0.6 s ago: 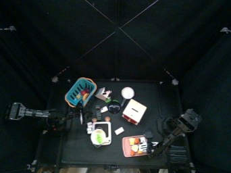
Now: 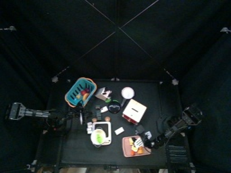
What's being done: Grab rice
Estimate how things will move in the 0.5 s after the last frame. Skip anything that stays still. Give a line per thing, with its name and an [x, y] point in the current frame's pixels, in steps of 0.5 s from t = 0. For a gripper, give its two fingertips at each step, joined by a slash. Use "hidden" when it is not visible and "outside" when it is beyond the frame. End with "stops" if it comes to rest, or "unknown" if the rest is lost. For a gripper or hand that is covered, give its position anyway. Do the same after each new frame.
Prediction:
white slotted spatula: [142, 140] [131, 134]
right gripper: [144, 141]/[142, 138] [133, 134]/[130, 132]

